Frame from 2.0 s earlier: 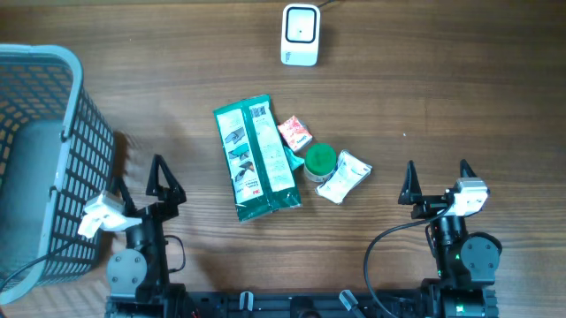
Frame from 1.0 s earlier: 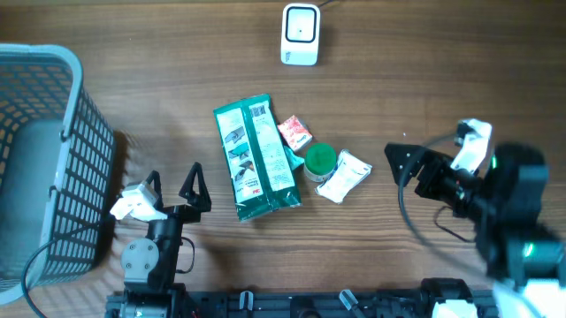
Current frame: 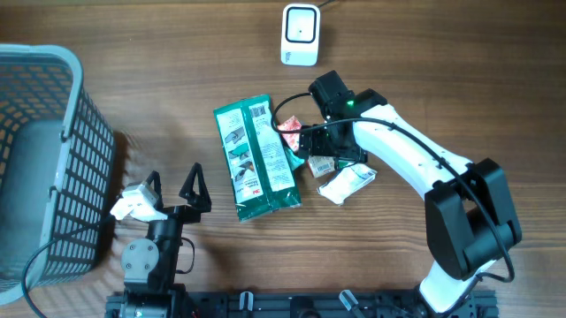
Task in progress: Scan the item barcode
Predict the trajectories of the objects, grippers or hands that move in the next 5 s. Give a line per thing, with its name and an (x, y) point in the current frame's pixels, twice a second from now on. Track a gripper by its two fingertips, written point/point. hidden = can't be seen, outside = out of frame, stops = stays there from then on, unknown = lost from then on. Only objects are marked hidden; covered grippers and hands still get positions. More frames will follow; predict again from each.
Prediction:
green-lidded jar: (329, 163) (334, 163) (340, 166) (342, 164) (340, 161) (337, 161) (328, 127) (314, 72) (300, 16) hidden hidden
right gripper: (324, 173)/(314, 147) (328, 174)/(317, 148) (333, 179)/(323, 153) (333, 177)/(325, 152) (331, 174)/(323, 151) (329, 172)/(322, 152) (318, 136)/(319, 120) (300, 76)/(315, 68) (283, 17)/(311, 15) (355, 50)/(365, 36) (427, 83)/(419, 57)

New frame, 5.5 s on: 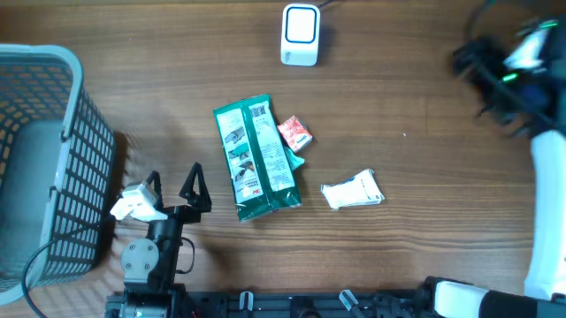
white pouch: (353, 191) (352, 190) (348, 181) (338, 164) (328, 156) (314, 115) (300, 42) (304, 30) (442, 48) (516, 101) (528, 112)
right gripper: (500, 117)/(473, 78) (407, 171)/(390, 141) (348, 194)/(337, 172) (336, 175)/(328, 155) (317, 164)/(314, 147) (302, 125)/(302, 109) (289, 55)/(296, 45) (292, 44)/(298, 37) (386, 45)/(393, 34) (344, 66)/(354, 48) (277, 131)/(284, 104)

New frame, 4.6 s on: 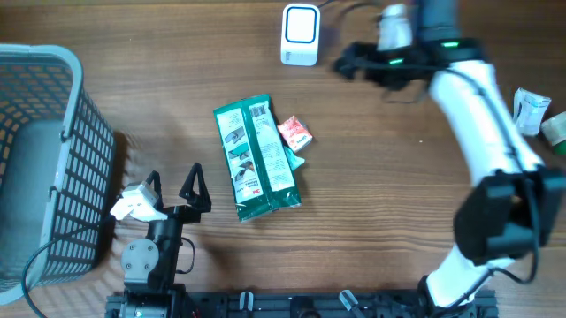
green 3M glove package: (256, 157) (256, 157) (244, 159) (242, 156) (267, 124) (323, 69) (339, 19) (336, 13) (339, 23) (345, 26) (332, 40)
teal wipes pack: (275, 156) (275, 156) (262, 157) (255, 161) hidden (272, 163) stops
right gripper: (336, 71)/(347, 50) (262, 146)/(268, 117) (249, 140)/(259, 125) (251, 153)/(255, 146) (272, 126)/(276, 119) (317, 83)/(322, 78) (330, 22)/(337, 19) (327, 16)/(334, 15) (331, 25)/(338, 24) (333, 20)/(341, 19) (338, 45)/(345, 42)

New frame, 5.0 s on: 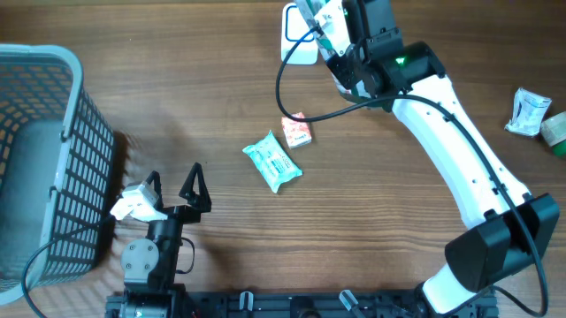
white pouch: (528, 112) (528, 112) (528, 112) (528, 112) (528, 112) (529, 112) (534, 110) (539, 104) (544, 99) stops
green 3M glove package: (332, 40) (367, 14) (350, 31) (341, 37) (386, 25) (485, 33) (520, 84) (515, 108) (509, 131) stops
right gripper: (338, 45)/(345, 42) (360, 14)/(369, 13) (340, 33)/(348, 34) (331, 42)/(338, 43) (325, 48)/(332, 47) outside (499, 75)/(505, 70) (476, 87)/(480, 74) (454, 99)/(455, 78) (301, 139)/(309, 110) (307, 141)/(297, 118)

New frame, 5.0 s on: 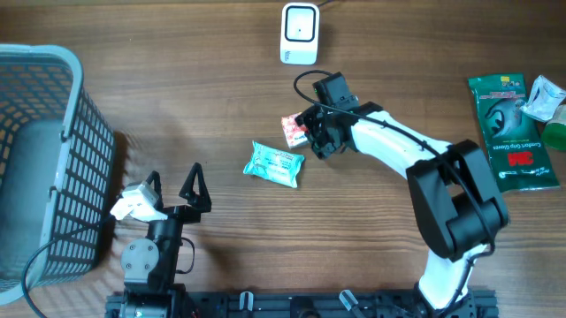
green-lidded jar: (558, 128) (558, 128) (558, 128) (558, 128) (558, 128) (558, 128) (558, 128) hidden hidden (564, 138) (564, 138)
green 3M glove package: (512, 132) (512, 132) (512, 132) (512, 132) (512, 132) (512, 132) (512, 132) (520, 135) (529, 138) stops
small red packet: (296, 130) (287, 142) (298, 131) (316, 37) (316, 30) (377, 72) (438, 114) (486, 142) (516, 146) stops
right gripper: (307, 141)/(297, 118) (294, 145)/(296, 139) (309, 140)/(307, 131) (322, 47)/(324, 37) (319, 35)/(324, 26) (380, 79)/(379, 65) (441, 123)/(433, 105) (490, 150)/(478, 129) (437, 135)/(433, 111) (319, 120)/(323, 93) (280, 163)/(275, 136)

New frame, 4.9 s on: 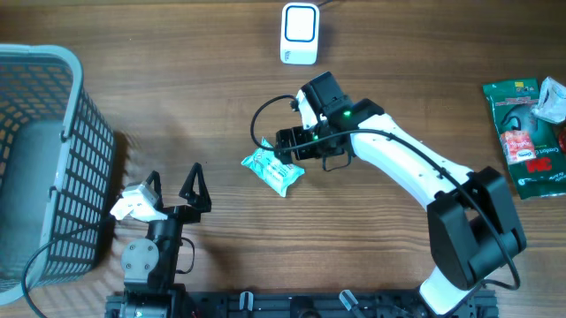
teal wipes pack: (273, 167) (273, 167) (271, 170) (257, 180) (272, 175) (282, 174) (292, 174) (296, 155) (291, 110) (285, 65) (282, 38)
right gripper: (283, 163)/(278, 135) (268, 163)/(266, 138) (251, 161)/(257, 137) (257, 175)/(263, 157) (287, 173)/(284, 165) (294, 175)/(292, 169) (301, 177)/(300, 173) (304, 160)/(304, 156) (301, 115)/(301, 109) (297, 70)/(297, 63) (295, 42)/(295, 34)

